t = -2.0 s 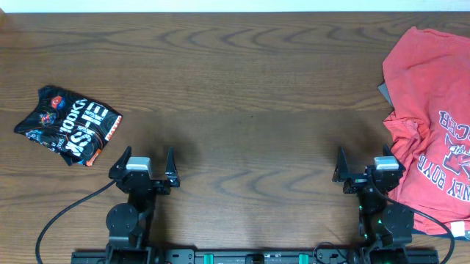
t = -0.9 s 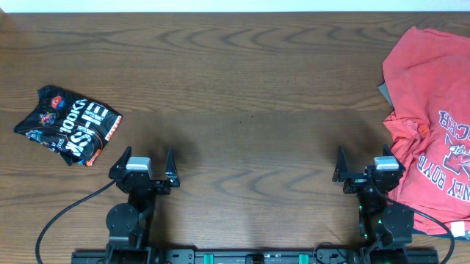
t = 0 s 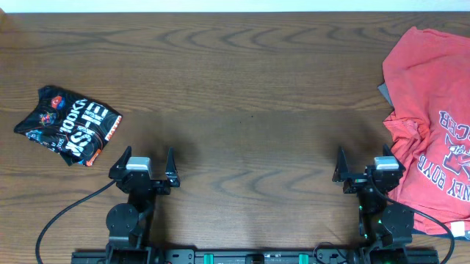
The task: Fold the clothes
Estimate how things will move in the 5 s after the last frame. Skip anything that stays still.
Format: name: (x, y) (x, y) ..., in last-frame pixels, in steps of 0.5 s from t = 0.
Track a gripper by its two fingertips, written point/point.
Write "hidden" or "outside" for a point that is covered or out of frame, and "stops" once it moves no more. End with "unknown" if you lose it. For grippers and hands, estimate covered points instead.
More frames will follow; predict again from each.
red soccer t-shirt: (433, 128) (433, 128) (433, 128) (433, 128) (433, 128) (433, 128) (433, 128) (432, 125) (422, 111) (393, 118) (368, 123)
robot's left gripper: (133, 148)/(172, 149) (133, 148)/(172, 150) (133, 148)/(172, 150) (145, 162)/(180, 163) (145, 167)/(181, 165) (150, 173)/(185, 170) stops
robot's right gripper: (340, 147)/(382, 145) (340, 147)/(382, 145) (337, 148)/(378, 145) (334, 155)/(373, 152) (341, 152)/(380, 153) (363, 151)/(398, 158) (389, 163)/(400, 167) (387, 149)/(387, 149) (350, 111)/(350, 111) (275, 119)/(275, 119) (227, 131)/(235, 126)

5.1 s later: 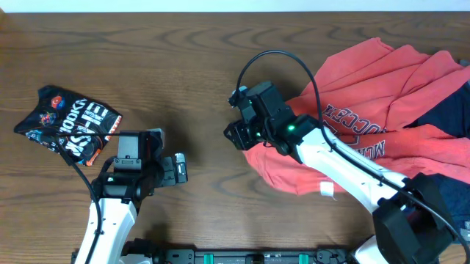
red soccer t-shirt: (363, 125) (362, 125) (361, 125) (350, 122) (295, 108) (253, 102) (253, 102) (253, 102) (253, 102) (248, 107) (240, 118)
robot's left gripper: (152, 169)/(186, 165) (175, 159)/(204, 150) (232, 145)/(260, 149) (249, 141)/(250, 142) (146, 74)/(159, 69) (192, 135)/(218, 123) (251, 154)/(279, 143) (283, 164)/(308, 150) (286, 156)/(301, 143) (280, 158)/(280, 157) (187, 190)/(187, 190)
robot's right gripper: (226, 133)/(242, 124) (297, 120)/(333, 117) (337, 129)/(375, 135) (338, 129)/(376, 136) (339, 129)/(378, 136) (339, 129)/(378, 136) (339, 130)/(378, 137) (340, 130)/(378, 137) (339, 130)/(378, 137) (338, 130)/(376, 137) (340, 131)/(378, 141)

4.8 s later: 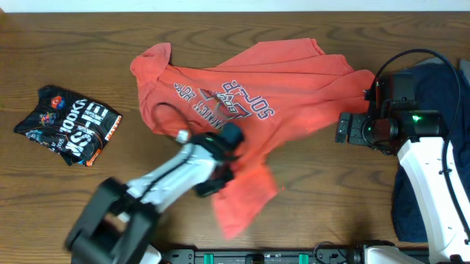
red soccer t-shirt: (243, 113) (236, 125) (236, 125) (236, 125) (253, 139) (253, 142) (254, 143) (255, 144) (256, 146) (260, 148) (262, 149)
robot's left gripper: (214, 188)/(215, 188) (165, 189)/(166, 188) (164, 188)/(165, 188) (164, 190)/(164, 190) (155, 198)/(156, 197) (159, 201)/(160, 200) (160, 200)/(160, 200) (157, 162)/(158, 161) (148, 198)/(171, 186) (155, 138)/(179, 128) (163, 99)/(184, 92)
robot's right gripper: (338, 130)/(376, 137) (340, 137)/(376, 151) (341, 150)/(371, 169) (352, 151)/(367, 161) (380, 180)/(380, 180) (374, 182)/(374, 182) (374, 186)/(374, 186) (389, 145)/(389, 145) (379, 172)/(388, 178) (357, 130)/(379, 139) (338, 76)/(363, 79)

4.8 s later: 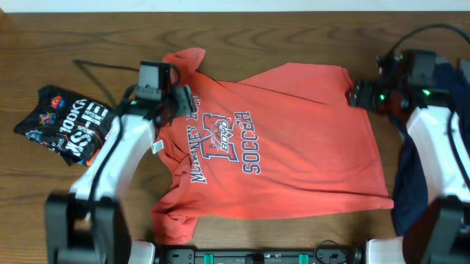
red soccer t-shirt: (262, 149) (262, 149) (263, 148) (269, 140) (276, 133) (276, 133) (276, 133) (276, 133) (276, 133) (274, 129) (268, 114)
robot's left gripper: (168, 103)/(190, 97) (156, 84)/(176, 76) (157, 85)/(177, 78) (158, 74)/(178, 67) (178, 73)/(198, 70) (190, 69)/(211, 69) (196, 65)/(206, 65) (184, 65)/(196, 65) (188, 92)/(207, 90) (191, 92)/(208, 90) (177, 70)/(195, 66)
robot's right gripper: (346, 89)/(371, 95) (327, 72)/(350, 74) (328, 68)/(339, 68) (359, 60)/(359, 60) (359, 61)/(378, 66) (353, 82)/(365, 85) (349, 84)/(357, 85) (344, 90)/(353, 91) (348, 110)/(357, 112) (345, 105)/(355, 107) (342, 77)/(353, 78)

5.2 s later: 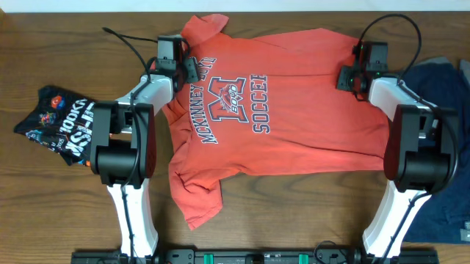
robot's left gripper: (176, 72)/(194, 68) (149, 106)/(184, 98) (147, 165)/(181, 154) (162, 180)/(191, 166) (182, 190)/(195, 182) (188, 194)/(191, 192) (186, 187)/(186, 187) (180, 182)/(180, 181) (180, 182)/(180, 181) (179, 183)/(180, 182) (166, 158)/(166, 158)
robot's right gripper: (340, 79)/(354, 81) (345, 96)/(381, 105) (350, 142)/(383, 161) (349, 159)/(378, 180) (349, 159)/(378, 180) (349, 160)/(378, 182) (360, 160)/(388, 184) (366, 150)/(388, 176) (371, 150)/(385, 173) (384, 167)/(384, 167) (394, 156)/(394, 156)

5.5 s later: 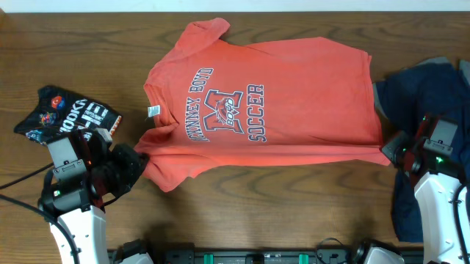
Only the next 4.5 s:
red soccer t-shirt: (259, 103) (260, 97) (261, 92) stops
robot's left gripper: (147, 157)/(147, 156) (138, 130)/(138, 130) (139, 114)/(139, 113) (155, 96)/(155, 96) (155, 98)/(164, 87) (159, 128)/(172, 112) (151, 139)/(167, 123) (152, 131)/(170, 116) (140, 131)/(156, 118) (152, 126)/(154, 125)
robot's right gripper: (395, 148)/(395, 148) (398, 117)/(398, 117) (386, 105)/(386, 105) (382, 101)/(382, 101) (373, 93)/(377, 95) (361, 110)/(373, 117) (361, 127)/(375, 133) stops

